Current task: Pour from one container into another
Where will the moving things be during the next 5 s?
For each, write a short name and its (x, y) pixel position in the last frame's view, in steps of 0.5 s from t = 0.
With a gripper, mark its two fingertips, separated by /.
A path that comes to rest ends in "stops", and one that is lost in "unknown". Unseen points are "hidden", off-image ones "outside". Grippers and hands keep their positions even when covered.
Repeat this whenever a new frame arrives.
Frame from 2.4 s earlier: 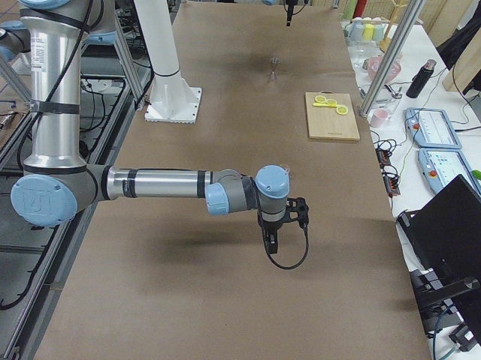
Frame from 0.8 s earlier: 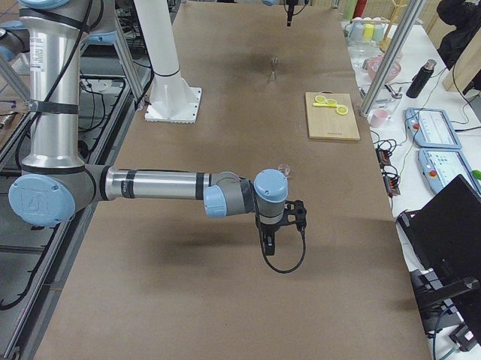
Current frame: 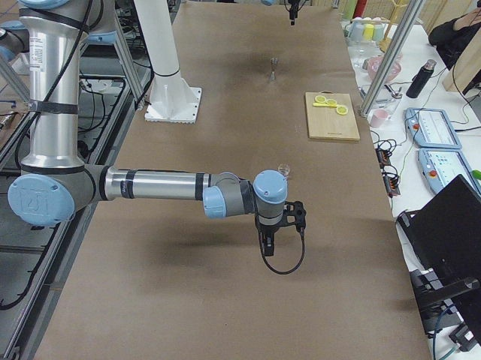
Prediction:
robot's left gripper: (294, 16)/(291, 22) (296, 14)/(290, 20) (283, 18)/(274, 24) (282, 17)/(272, 28) (280, 11)/(270, 23) (273, 15)/(264, 26) (265, 16)/(257, 26) (261, 20)/(254, 30) (260, 22)/(253, 33) (260, 29)/(257, 40) (257, 38)/(255, 49)
robot's right gripper: (266, 226)/(268, 251) (265, 226)/(267, 252) (264, 227)/(266, 252) (266, 225)/(268, 250) (272, 207)/(275, 232) (273, 183)/(283, 204) (267, 164)/(283, 179) (266, 169)/(286, 177) (266, 180)/(288, 183) (270, 180)/(291, 181) (272, 175)/(293, 175)

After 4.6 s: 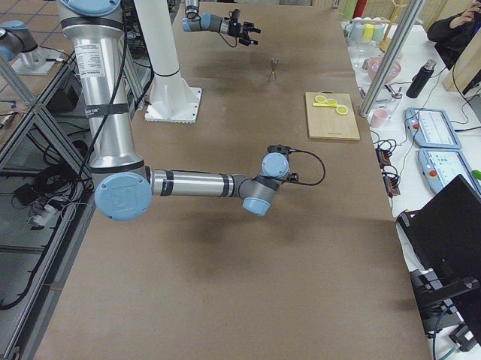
robot's left gripper: (259, 30)/(257, 41) (257, 40)/(255, 50) (257, 51)/(255, 61) (262, 55)/(262, 65) (268, 58)/(269, 69) (273, 61)/(274, 71) (275, 63)/(277, 72) (276, 64)/(277, 72) (276, 65)/(277, 72) (277, 67)/(278, 69) (278, 59)/(279, 61)

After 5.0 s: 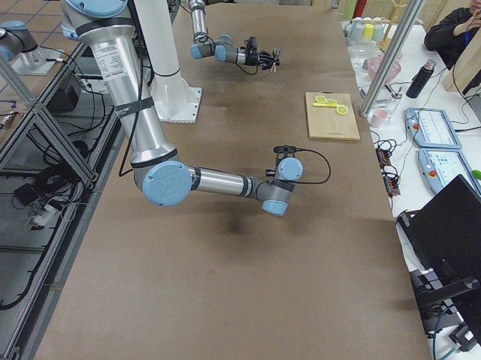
steel jigger: (275, 60) (274, 60) (274, 59) (273, 59) (274, 68) (277, 76) (281, 82) hidden (283, 85) stops
robot's left gripper: (278, 59)/(279, 61) (279, 54)/(280, 56) (278, 55)/(278, 57) (277, 58)/(277, 60) (278, 68)/(277, 71) (281, 78)/(281, 81) (285, 84)/(284, 87) stops
robot's right gripper: (274, 174)/(288, 174) (277, 174)/(287, 174) (282, 173)/(293, 173) (295, 164)/(306, 163) (302, 141)/(313, 140) (299, 116)/(311, 116) (295, 98)/(307, 99) (291, 89)/(303, 90) (288, 90)/(300, 92) (288, 87)/(299, 89) (289, 86)/(300, 87)

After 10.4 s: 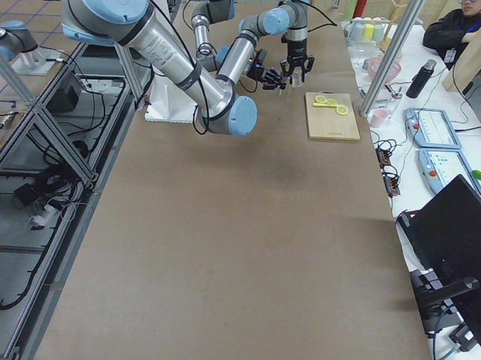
small clear glass cup: (297, 78) (294, 76) (291, 74) (289, 73) (288, 74) (287, 75) (286, 76) (290, 74) (293, 80) (297, 87) (294, 98)
robot's right gripper: (292, 84)/(302, 82) (291, 82)/(301, 80) (287, 78)/(297, 76) (285, 79)/(295, 77) (282, 81)/(292, 78) (282, 82)/(292, 80) (281, 82)/(291, 80) (285, 79)/(296, 77) (293, 78)/(304, 76) (295, 88)/(306, 86) (288, 100)/(300, 99)

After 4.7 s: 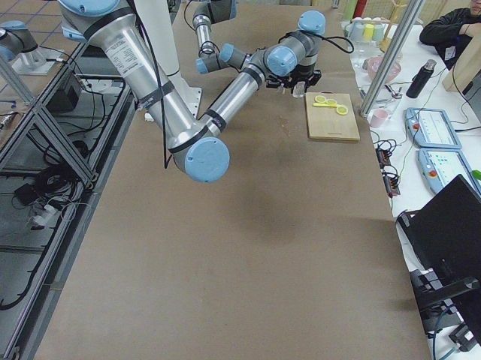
steel jigger: (286, 81) (287, 77) (287, 68) (287, 56) (287, 44) (280, 34) (275, 30) (273, 31) (271, 31) (270, 36) (270, 40)
small clear glass cup: (298, 89) (290, 105) hidden hidden hidden hidden hidden hidden hidden hidden hidden
robot's left gripper: (289, 82)/(289, 84) (290, 80)/(289, 83) (291, 72)/(290, 74) (295, 55)/(294, 57) (289, 43)/(289, 45) (281, 34)/(280, 36) (278, 25)/(277, 27) (273, 25)/(273, 27) (272, 29)/(273, 30) (272, 35)/(273, 37) (272, 38)/(273, 39)
robot's right gripper: (293, 92)/(304, 91) (285, 107)/(296, 106) (278, 124)/(290, 123) (278, 142)/(290, 142) (279, 162)/(290, 160) (277, 167)/(287, 165) (276, 163)/(287, 162) (273, 161)/(283, 158) (271, 160)/(280, 158) stops

